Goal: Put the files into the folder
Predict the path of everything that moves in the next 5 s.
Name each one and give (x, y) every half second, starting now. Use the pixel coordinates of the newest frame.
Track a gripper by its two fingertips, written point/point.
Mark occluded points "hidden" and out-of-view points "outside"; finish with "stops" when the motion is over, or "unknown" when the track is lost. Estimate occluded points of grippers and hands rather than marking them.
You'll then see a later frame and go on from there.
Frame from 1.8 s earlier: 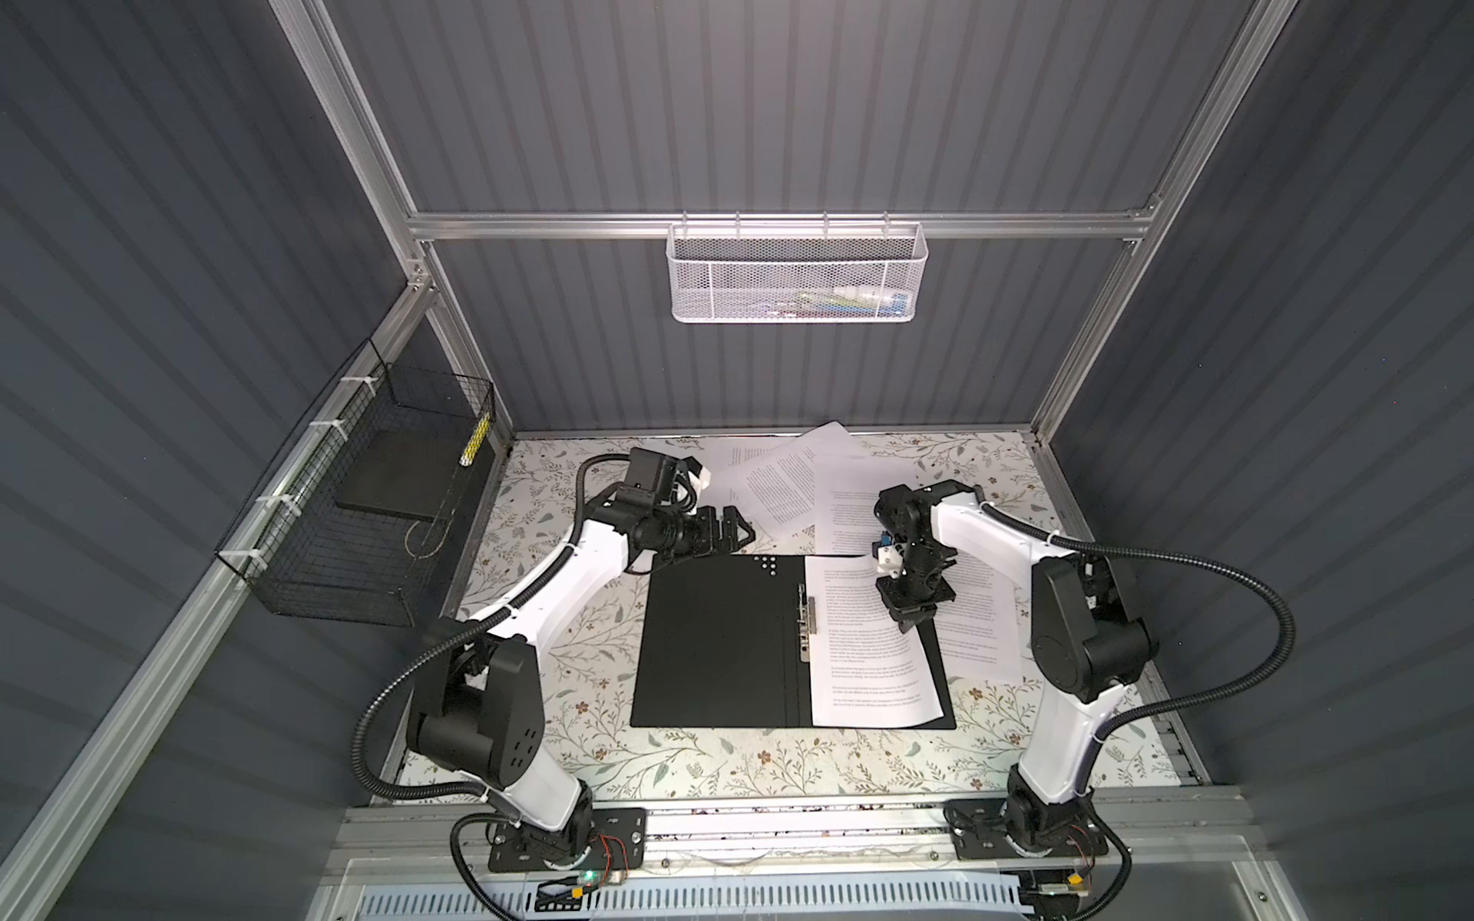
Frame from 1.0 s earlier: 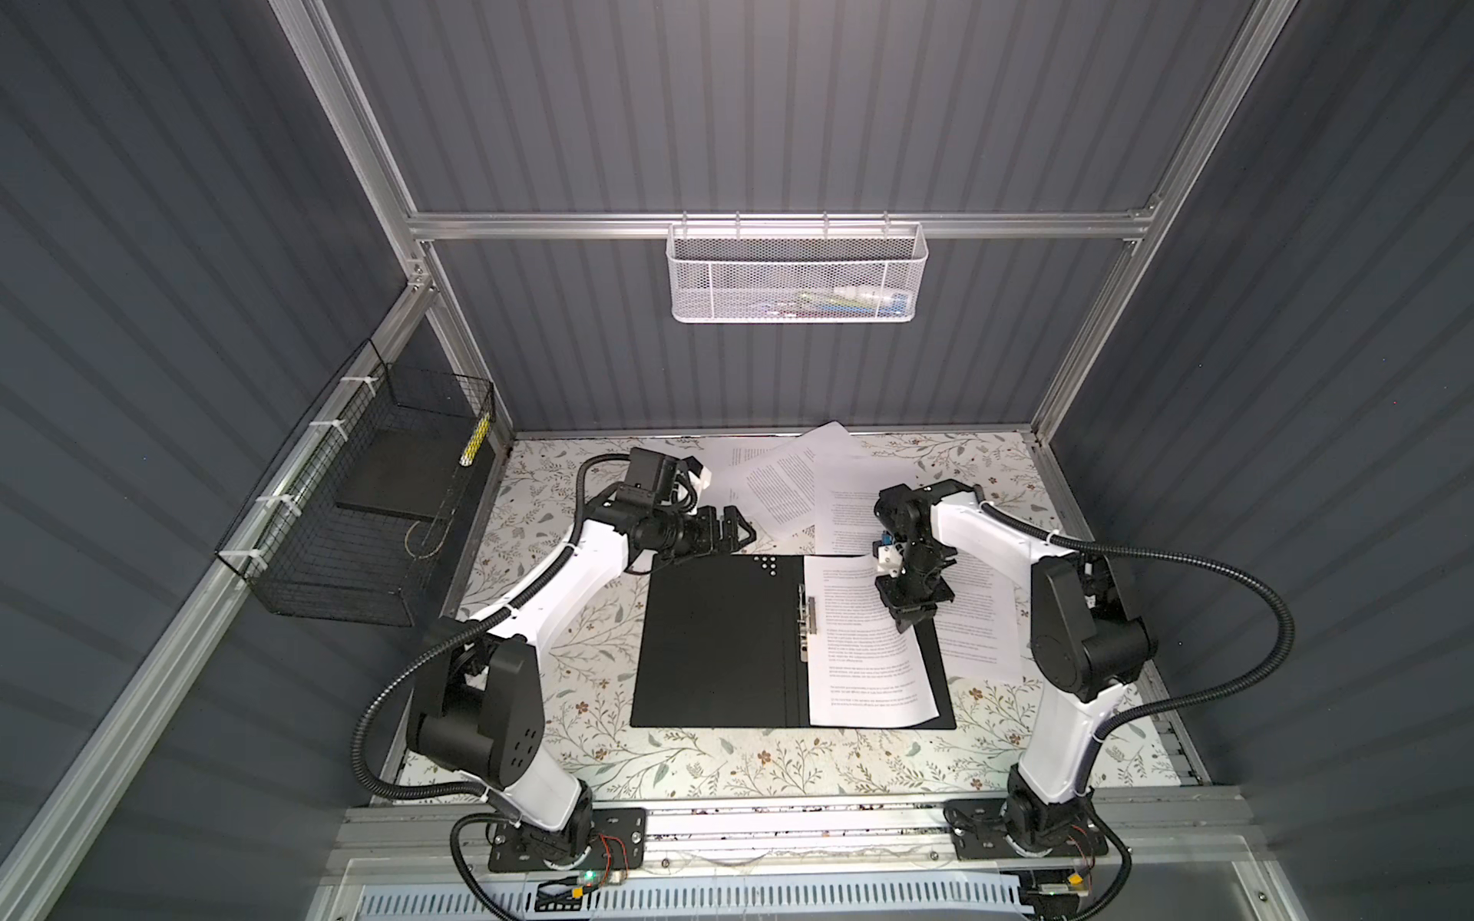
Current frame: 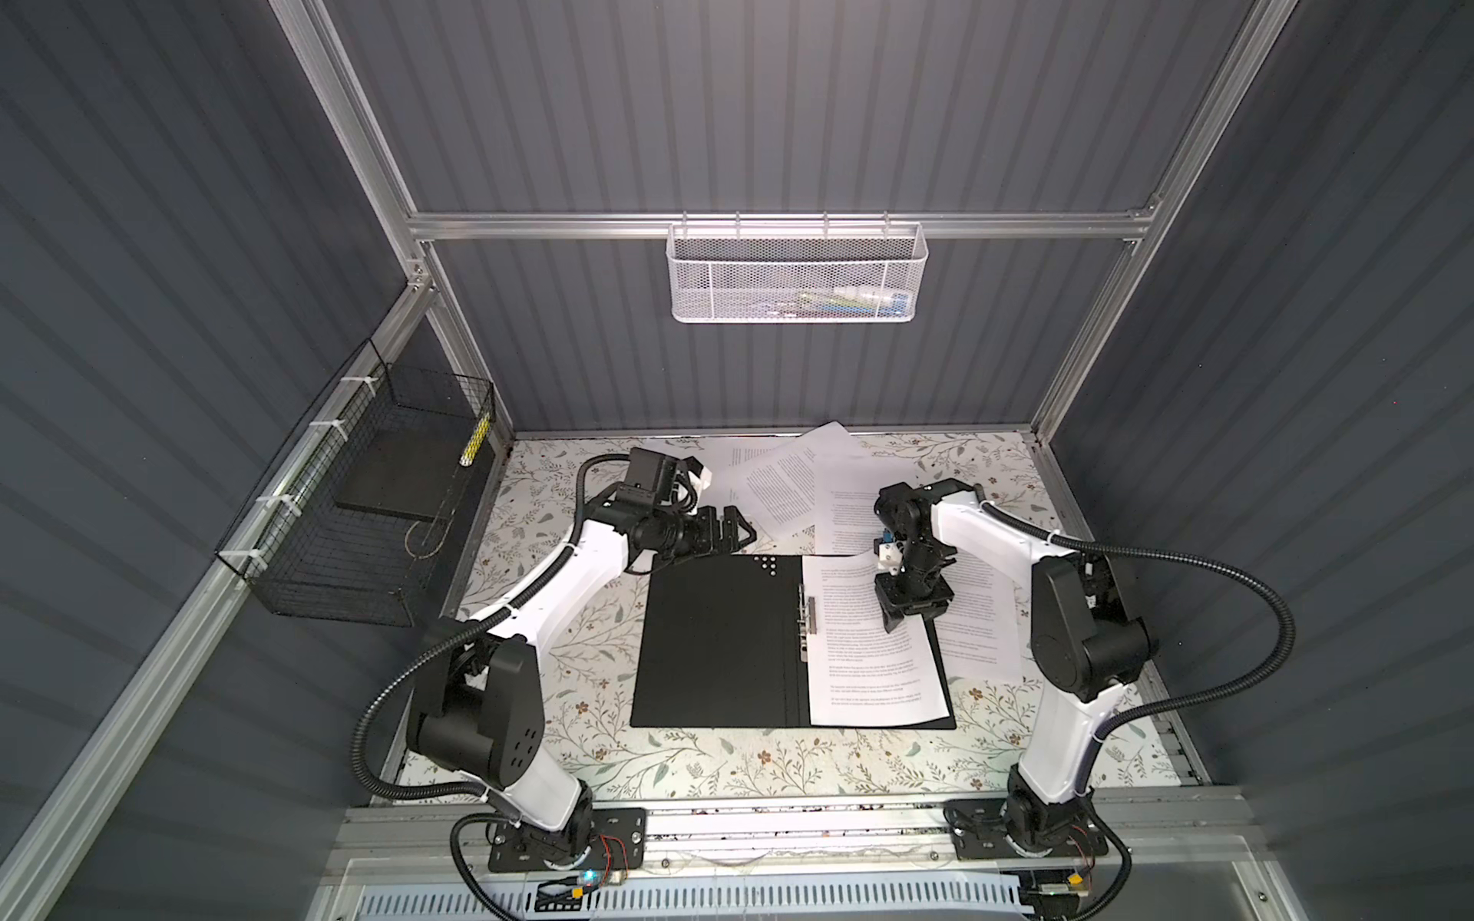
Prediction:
printed paper sheet: (656, 504) (656, 504) (656, 504) (656, 504) (656, 504) (656, 504) (656, 504) (656, 504) (662, 503) (699, 494) (721, 487)
robot's left gripper: (710, 546)/(755, 536) (710, 546)/(755, 536) (710, 547)/(755, 536) (709, 544)/(753, 534) (707, 539)/(752, 529) (672, 532)/(721, 517) (585, 530)/(630, 507) (559, 535)/(602, 512) (597, 537)/(629, 512) (650, 530)/(673, 502) (679, 519)/(695, 489)
robot's right gripper: (886, 631)/(913, 627) (873, 630)/(927, 623) (873, 630)/(928, 623) (874, 622)/(930, 620) (890, 573)/(950, 576) (884, 547)/(931, 568) (800, 568)/(834, 573) (764, 572)/(795, 575) stops

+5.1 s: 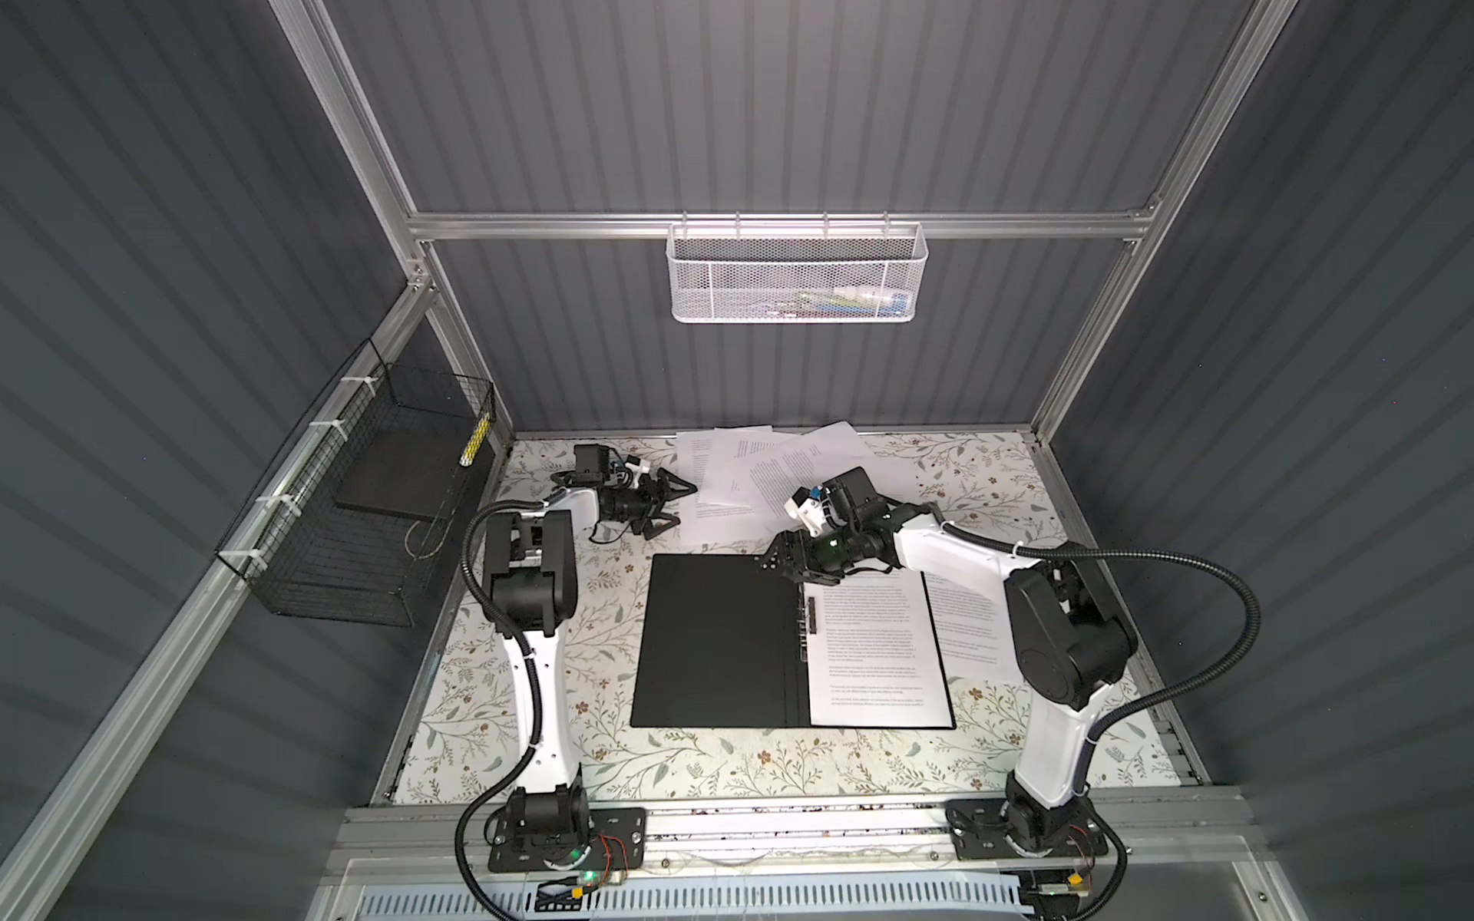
printed paper sheet: (726, 486) (726, 486) (720, 489) (707, 494) (670, 499) (691, 492) (702, 491) (708, 492) (712, 492) (714, 489) (700, 486)
robot's left gripper: (681, 517)/(697, 488) (691, 514)/(719, 489) (719, 524)/(747, 499) (685, 533)/(714, 506) (636, 538)/(663, 507) (641, 533)/(671, 504) (690, 534)/(720, 509) (687, 519)/(714, 490) stops
robot's right gripper: (756, 569)/(788, 576) (739, 525)/(777, 540) (744, 507)/(779, 526) (761, 496)/(798, 518) (768, 496)/(807, 516) (696, 519)/(736, 531) (708, 521)/(747, 539) (740, 514)/(777, 537) (737, 514)/(774, 539) (726, 508)/(763, 533) (718, 493)/(747, 515)

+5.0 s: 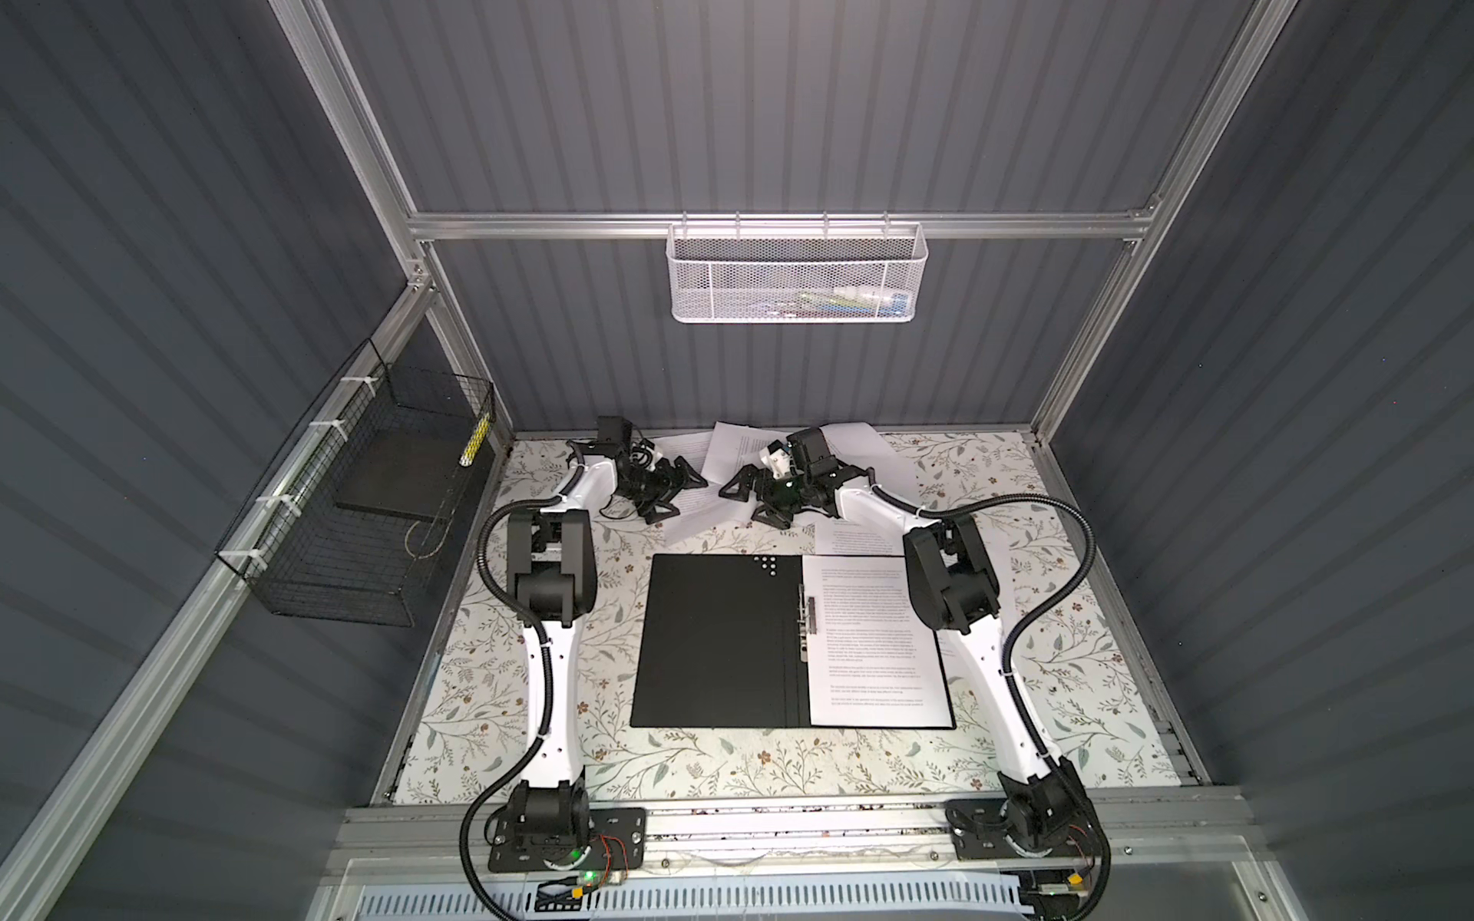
printed paper sheet: (700, 486) (703, 486) (700, 490) (698, 495) (698, 500) (698, 504) (694, 518) (693, 532) (736, 541) (869, 582) (874, 612)
robot's left gripper: (681, 512)/(707, 485) (681, 512)/(708, 487) (681, 516)/(710, 491) (675, 528)/(707, 508) (671, 535)/(705, 515) (668, 538)/(702, 518) (668, 537)/(702, 518) (637, 533)/(679, 505) (650, 534)/(695, 510) (747, 584)/(794, 586) (750, 586)/(796, 588)
robot's right gripper: (718, 493)/(747, 515) (727, 474)/(751, 498) (714, 490)/(739, 510) (725, 472)/(745, 495) (725, 496)/(740, 510) (740, 500)/(748, 508) (747, 506)/(748, 507) (731, 518)/(732, 519) (781, 533)/(782, 533) (945, 609)/(946, 611) (948, 650)/(950, 652)

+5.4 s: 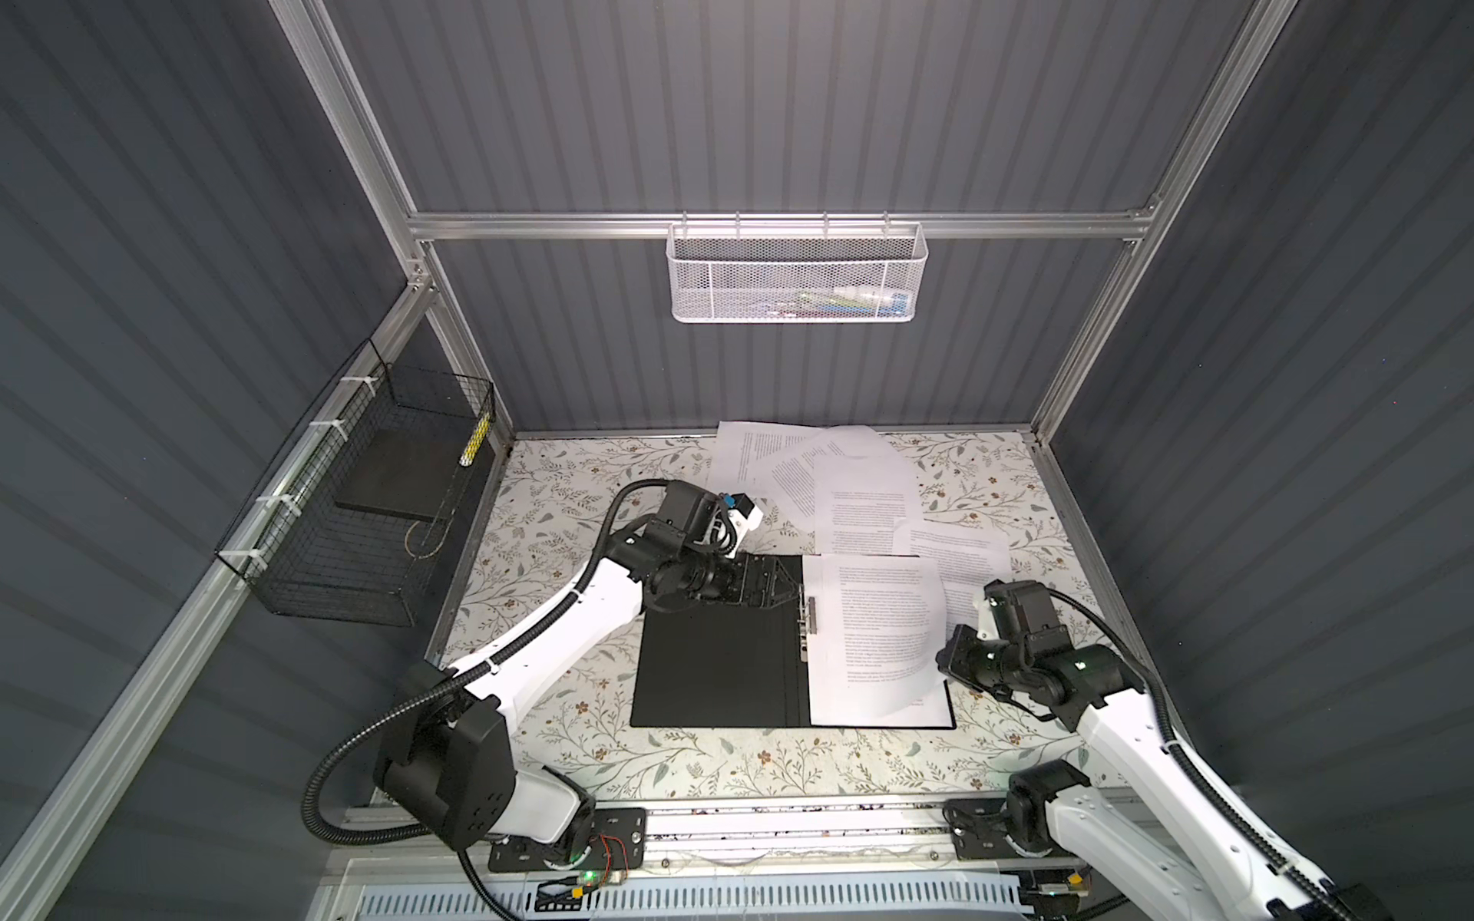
robot's right gripper: (938, 657)/(940, 658) (926, 656)/(928, 657) (927, 660)/(928, 661) (926, 667)/(928, 668) (927, 668)/(929, 669) (919, 665)/(940, 677) (926, 656)/(960, 673) (841, 604)/(871, 609) (798, 611)/(818, 613) stops

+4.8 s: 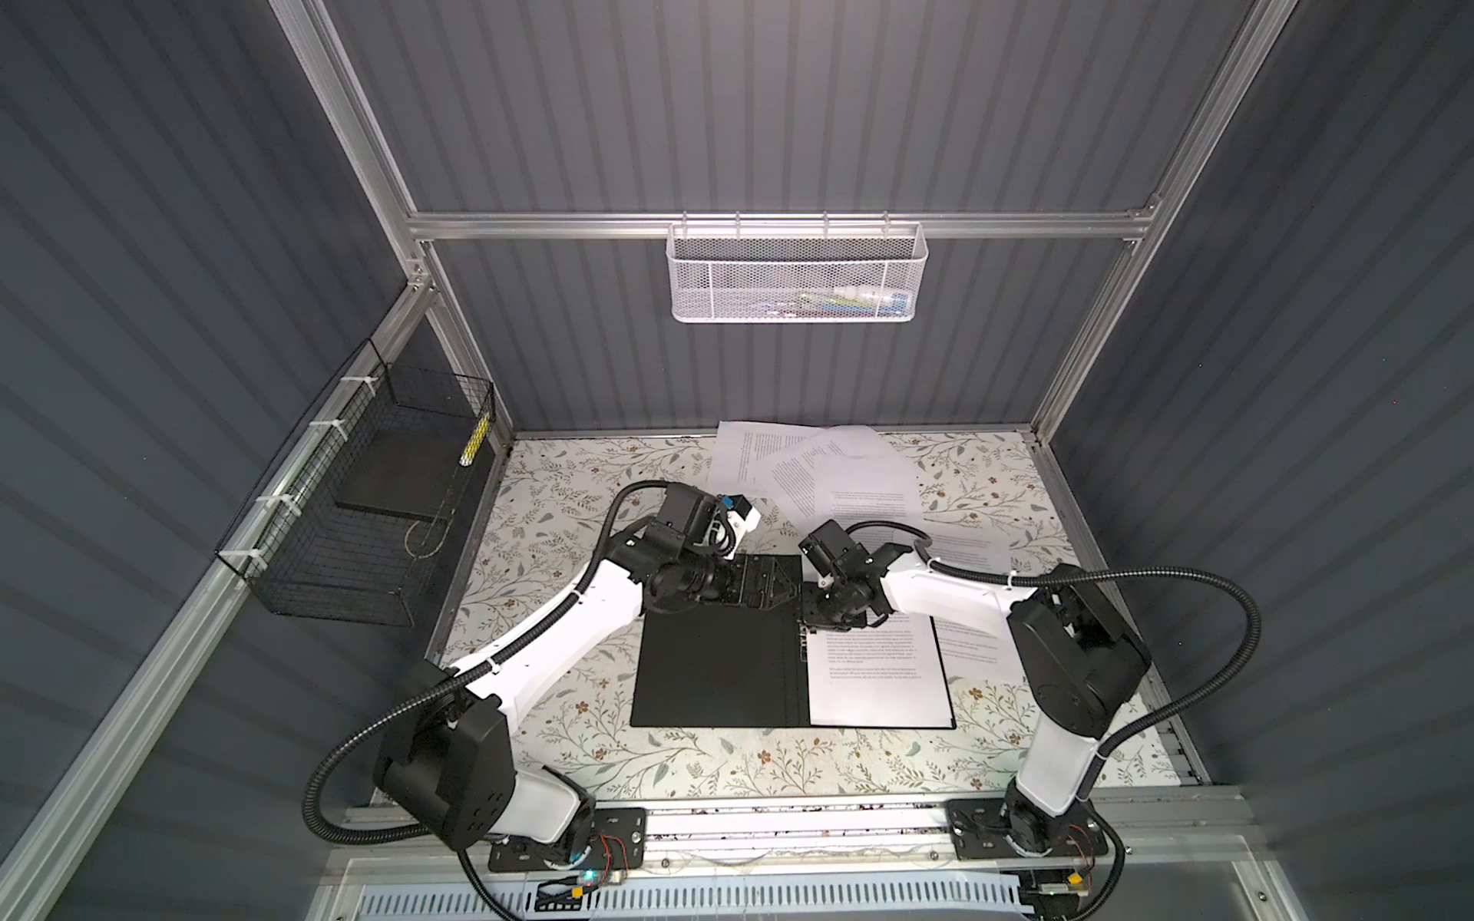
black folder: (792, 640) (792, 640) (760, 635) (727, 629) (702, 626) stops
printed paper sheet: (873, 638) (873, 638) (840, 634) (807, 631) (783, 628) stops
printed paper sheet: (956, 601) (956, 601) (956, 601) (956, 601) (956, 601) (956, 601) (956, 601) (956, 601) (956, 601) (933, 620) (917, 630)
robot's left gripper: (747, 589)/(793, 591) (747, 589)/(793, 591) (744, 586)/(790, 588) (737, 583)/(784, 585) (719, 584)/(768, 584) (718, 586)/(766, 585) (741, 575)/(778, 571) (837, 606)/(884, 609) (927, 626)/(977, 636) (900, 643)/(948, 659) (871, 649)/(918, 671)
robot's right gripper: (804, 619)/(816, 620) (805, 620)/(812, 621) (771, 623)/(777, 623) (735, 607)/(740, 609) (719, 604)/(727, 606) (704, 600)/(732, 608) (747, 579)/(791, 588) (934, 553)/(980, 586) (976, 545)/(1010, 586) (973, 524)/(1009, 564) (957, 536)/(996, 573)

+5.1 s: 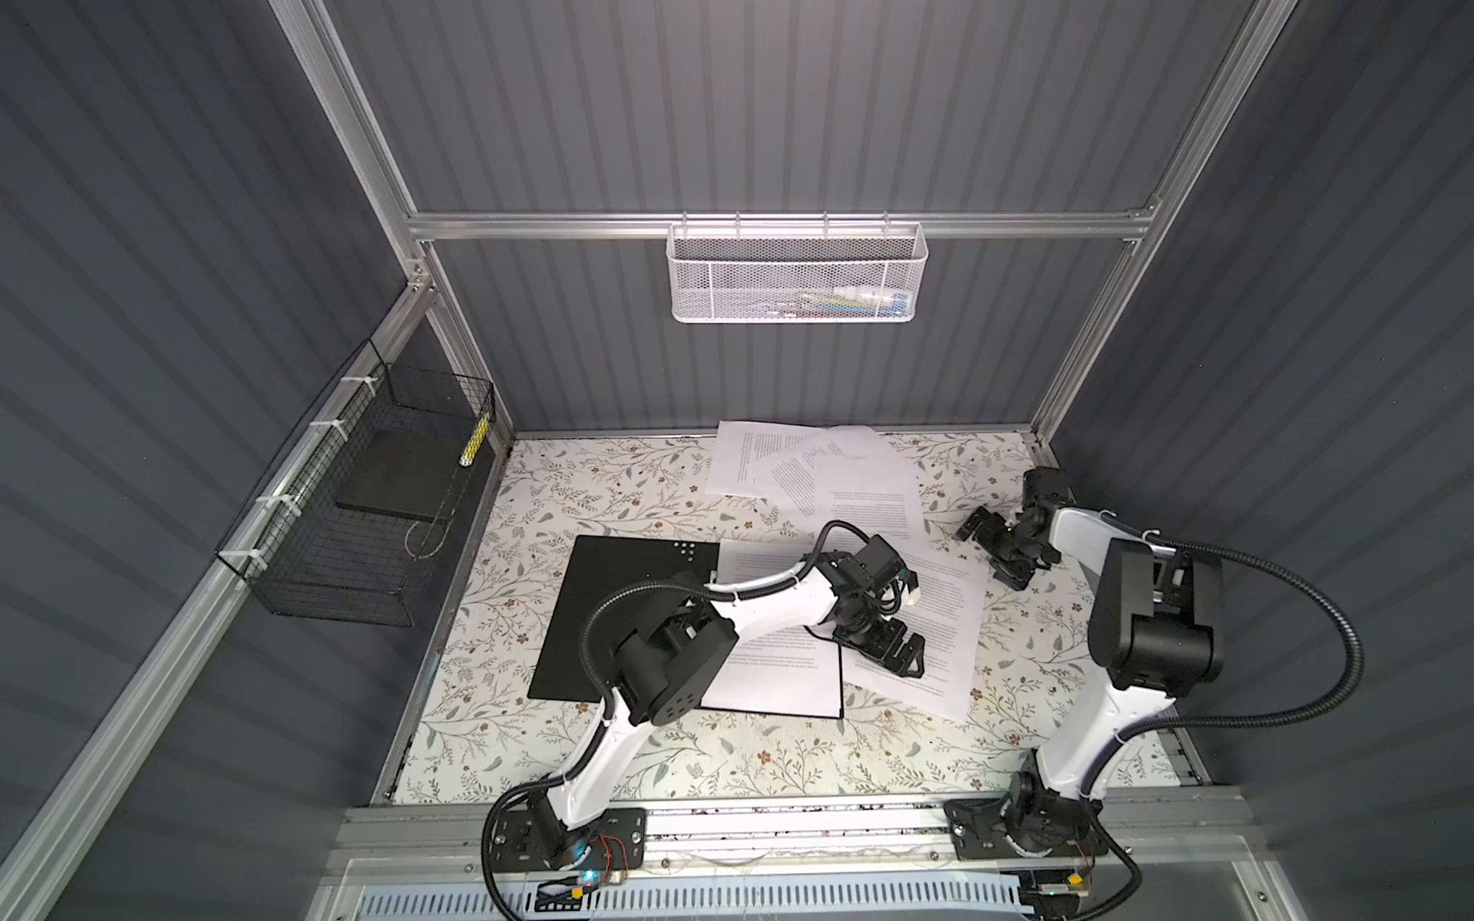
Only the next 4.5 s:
printed paper sheet: (914, 631) (914, 631) (912, 630) (913, 628) (919, 626) (924, 624) (924, 624) (927, 622) (935, 596) (877, 556)
robot's left gripper: (871, 649)/(917, 672) (870, 649)/(916, 672) (868, 646)/(913, 667) (864, 638)/(908, 656) (863, 636)/(907, 652) (863, 636)/(907, 651) (863, 635)/(907, 649) (871, 637)/(915, 642) (855, 556)/(900, 575) (711, 556)/(772, 584)
robot's right gripper: (954, 537)/(992, 573) (937, 532)/(977, 565) (929, 543)/(969, 576) (933, 558)/(960, 600) (934, 576)/(952, 619) (942, 600)/(953, 624) (948, 630)/(951, 636) (952, 641)/(953, 642) (962, 595)/(963, 597) (880, 533)/(882, 533)

